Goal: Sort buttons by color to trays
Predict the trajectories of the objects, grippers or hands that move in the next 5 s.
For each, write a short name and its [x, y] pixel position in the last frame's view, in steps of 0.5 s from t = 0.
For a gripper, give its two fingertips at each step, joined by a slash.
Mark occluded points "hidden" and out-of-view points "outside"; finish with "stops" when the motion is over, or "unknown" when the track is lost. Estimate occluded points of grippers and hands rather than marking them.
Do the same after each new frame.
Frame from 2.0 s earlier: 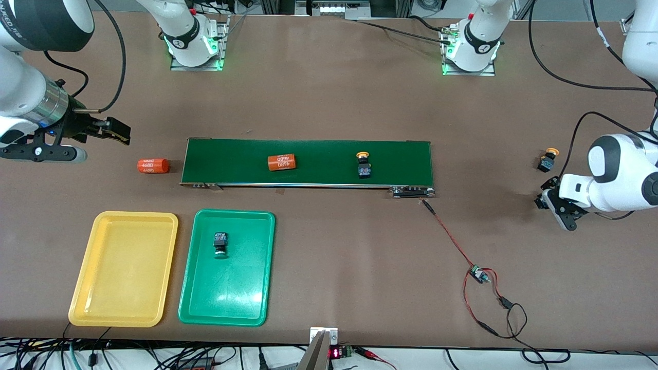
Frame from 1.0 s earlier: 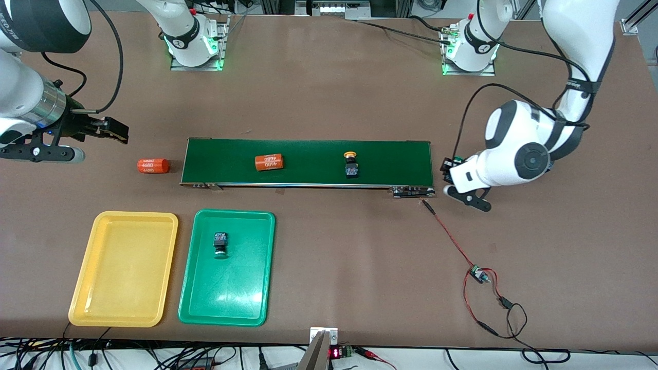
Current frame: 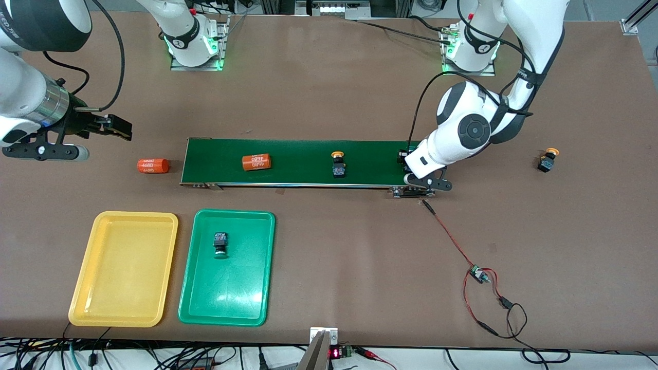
orange cylinder: [256, 162] [250, 162] [245, 162] [238, 162] [232, 162] [225, 162] [219, 162] [213, 162] [207, 162] [201, 163] [194, 164]
yellow-capped push button: [338, 164] [332, 164] [326, 164] [320, 164] [314, 164] [307, 164] [301, 164] [295, 163] [289, 163] [282, 164] [276, 164]
green-capped push button: [405, 160] [406, 161] [408, 161] [408, 161] [403, 161] [397, 161] [391, 161] [385, 161] [379, 161] [372, 161] [366, 161]
robot's left gripper: [402, 164]/[414, 166] [403, 163]/[414, 166] [406, 165]/[417, 167] [403, 167]/[421, 170] [453, 184]/[480, 183] [502, 173]/[529, 176] [534, 161]/[562, 165] [539, 161]/[563, 173] [535, 161]/[557, 175] [536, 157]/[556, 173] [541, 156]/[560, 173]
robot's right gripper: [90, 135]/[128, 137] [107, 125]/[142, 127] [135, 126]/[167, 129] [184, 139]/[213, 144] [209, 143]/[238, 147] [214, 143]/[244, 145] [226, 139]/[255, 139] [239, 146]/[267, 147] [247, 151]/[276, 152] [253, 152]/[281, 153] [252, 156]/[279, 156]

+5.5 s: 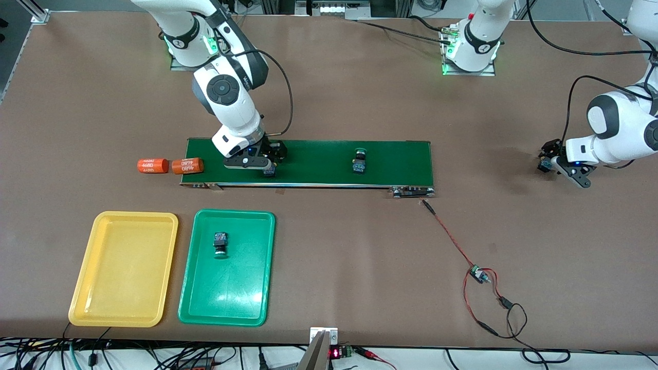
orange cylinder: [187, 165] [177, 169] [169, 174] [162, 180] [156, 186] stops
yellow-capped push button: [269, 164] [270, 161] [239, 165] [183, 175] [129, 187] [104, 216] [104, 234] [120, 246] stops
green-capped push button: [359, 160] [352, 160] [346, 160] [340, 160] [334, 160] [327, 160] [321, 160] [314, 160] [308, 160] [302, 160] [295, 160]
yellow-capped push button: [548, 159] [551, 161] [537, 160] [510, 159] [484, 157] hidden hidden [399, 157] [397, 161] [394, 165] [391, 165]
robot's left gripper: [542, 155]/[559, 171] [544, 157]/[557, 169] [553, 162]/[561, 170] [534, 167]/[544, 175] [479, 164]/[491, 169] [443, 161]/[456, 163] [418, 155]/[430, 155] [402, 160]/[414, 160] [396, 165]/[408, 165] [390, 171]/[409, 171] [412, 193]/[443, 193]
robot's right gripper: [252, 160]/[279, 161] [248, 166]/[275, 167] [255, 169]/[267, 170] [218, 175]/[231, 176] [118, 190]/[134, 189] [85, 224]/[100, 220] [93, 246]/[108, 241] [100, 250]/[119, 245] [104, 247]/[129, 241] [125, 209]/[154, 207] [165, 177]/[196, 177]

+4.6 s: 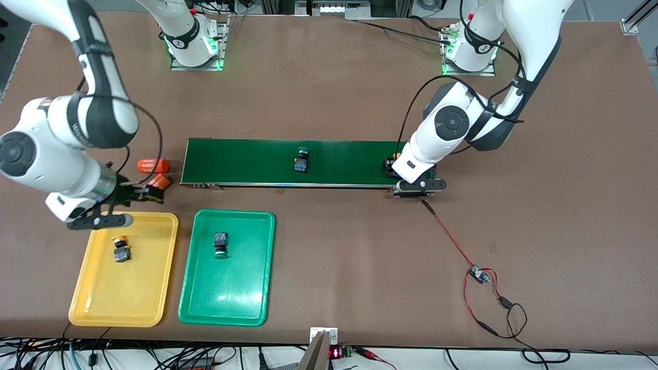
green-capped push button: [301, 160] [294, 160] [288, 160] [281, 160] [275, 160] [269, 160] [264, 160] [259, 159] [250, 174] [238, 195] [227, 216]
yellow-capped push button: [394, 165] [391, 165] [385, 165] [379, 165] [372, 165] [365, 165] [359, 165] [352, 165] [345, 164] [338, 164] [331, 164]
robot's left gripper: [389, 173]/[411, 172] [418, 195]/[450, 194] [464, 197]/[500, 196] [515, 181]/[554, 176] [578, 166]/[617, 162] [578, 155]/[618, 153] [579, 152]/[619, 149] [590, 152]/[632, 149] [576, 145]/[616, 143] [575, 145]/[615, 144] [568, 148]/[608, 147]
robot's right gripper: [131, 203]/[161, 201] [172, 173]/[202, 174] [202, 168]/[230, 169] [210, 158]/[237, 162] [222, 155]/[250, 158] [226, 158]/[254, 160] [234, 163]/[262, 164] [235, 165]/[262, 166] [241, 170]/[254, 171] [215, 186]/[229, 187] [204, 232]/[218, 230]

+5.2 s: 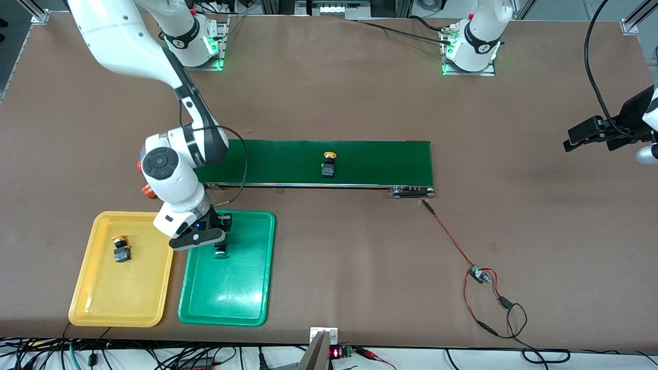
green-capped push button: [223, 222] [233, 234] [239, 238] stops
yellow-capped push button: [329, 164] [321, 164] [314, 164] [307, 164] [301, 164] [294, 164] [287, 164] [280, 164] [273, 164] [266, 163] [260, 163]
robot's left gripper: [566, 148]/[606, 147] [570, 149]/[609, 148] [569, 148]/[610, 147] [565, 148]/[606, 147] [576, 148]/[618, 146] [579, 148]/[620, 146] [579, 148]/[620, 146] [582, 149]/[624, 146] [582, 149]/[623, 146] [588, 150]/[628, 146] [591, 150]/[631, 146]
robot's right gripper: [209, 241]/[222, 238] [213, 253]/[230, 248] [217, 248]/[243, 242] [211, 217]/[241, 215] [212, 193]/[242, 193] [174, 178]/[207, 178] [145, 163]/[176, 164] [173, 160]/[200, 163] [191, 153]/[220, 159] [188, 156]/[219, 158] [198, 157]/[228, 159]

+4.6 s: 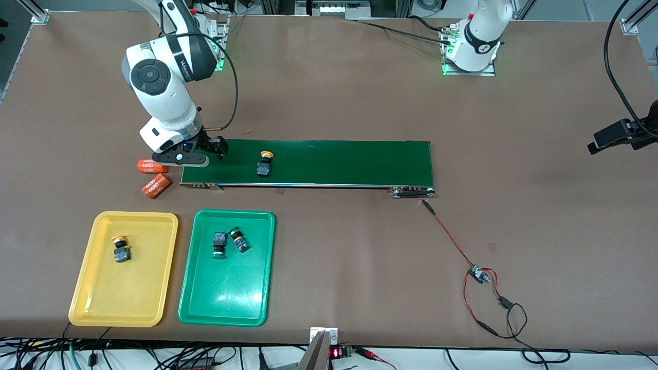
yellow-capped push button: [264, 163] [258, 163] [252, 163] [247, 163] [245, 165] [241, 169] [235, 170] [232, 167] [228, 160] [217, 151] [215, 152]
robot's right gripper: [188, 156]/[219, 158] [206, 159]/[235, 161] [217, 167]/[246, 170] [219, 171]/[248, 173] [222, 173]/[250, 176] [228, 178]/[243, 180] [226, 181]/[240, 181] [205, 187]/[233, 178] [206, 184]/[233, 172] [193, 170]/[219, 158] [200, 172]/[217, 164]

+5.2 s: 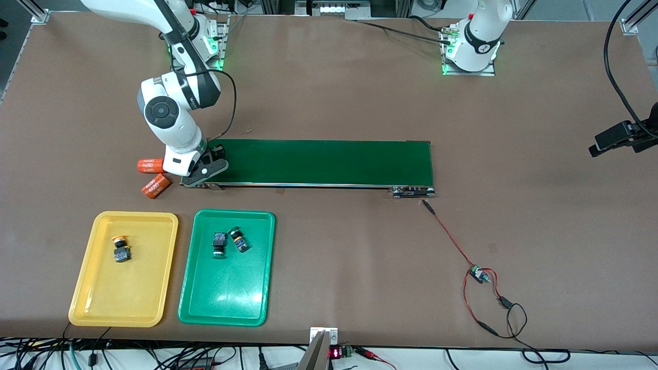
yellow-capped push button: [216, 153] [201, 159] [163, 193] [135, 221] [142, 232] [146, 239] stops
robot's left gripper: [592, 153]/[632, 149] [592, 153]/[632, 149] [590, 153]/[630, 149] [571, 151]/[612, 150] [575, 151]/[616, 150] [575, 150]/[616, 148] [576, 149]/[617, 148] [575, 149]/[616, 147] [576, 148]/[618, 146] [581, 147]/[623, 145] [581, 146]/[623, 144]
robot's right gripper: [202, 174]/[217, 167] [190, 178]/[202, 173] [129, 201]/[144, 197] [129, 237]/[142, 233] [134, 246]/[149, 242] [124, 250]/[152, 242] [118, 226]/[149, 222] [79, 179]/[116, 176] [44, 126]/[87, 127] [37, 105]/[81, 108] [39, 101]/[83, 106]

